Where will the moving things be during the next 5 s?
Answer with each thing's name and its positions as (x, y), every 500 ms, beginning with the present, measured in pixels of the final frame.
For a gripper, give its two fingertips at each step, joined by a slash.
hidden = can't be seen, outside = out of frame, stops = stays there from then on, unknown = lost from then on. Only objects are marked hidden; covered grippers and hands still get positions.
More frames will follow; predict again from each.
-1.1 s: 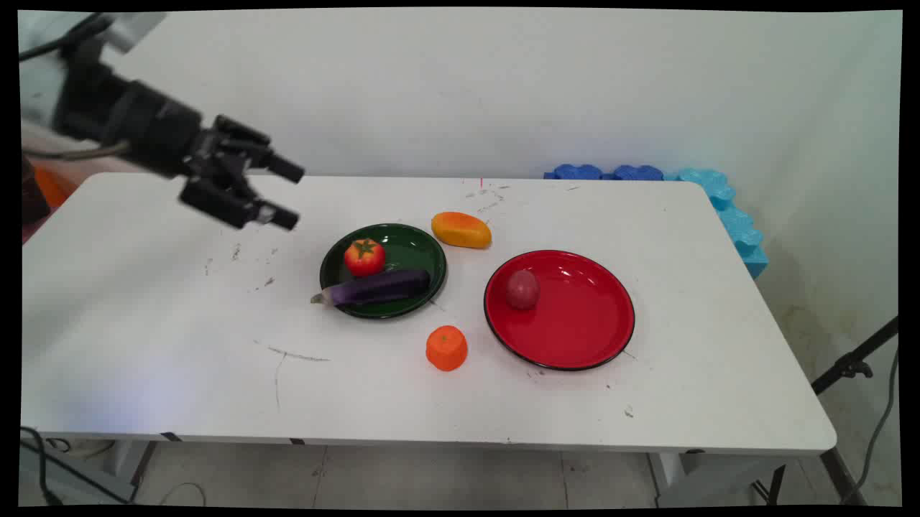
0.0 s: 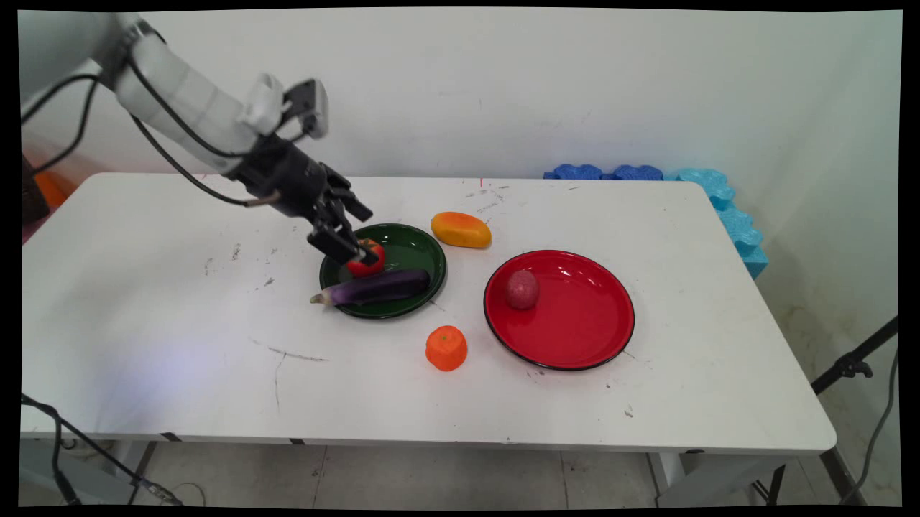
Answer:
purple eggplant: (375, 287) (375, 287) (375, 287) (375, 288) (376, 289) (377, 290) (378, 286) (397, 263) (433, 245) (438, 280) (432, 334)
black robot gripper: (375, 260)/(369, 215) (368, 280)/(376, 238) (380, 288)/(383, 246) (390, 290)/(393, 253) (395, 290)/(399, 263) (400, 290)/(406, 272) (402, 285)/(408, 269) (424, 259)/(430, 244) (464, 238)/(470, 223) (470, 277)/(479, 259) (465, 336)/(478, 316)

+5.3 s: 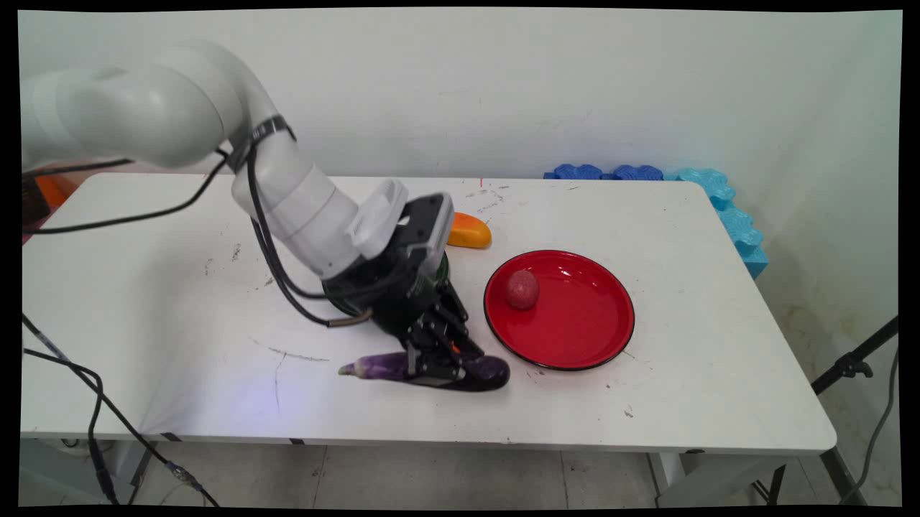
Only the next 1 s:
purple eggplant: (428, 371) (427, 391) (428, 401)
black robot gripper: (461, 376)/(477, 355) (459, 399)/(474, 378) (459, 411)/(473, 389)

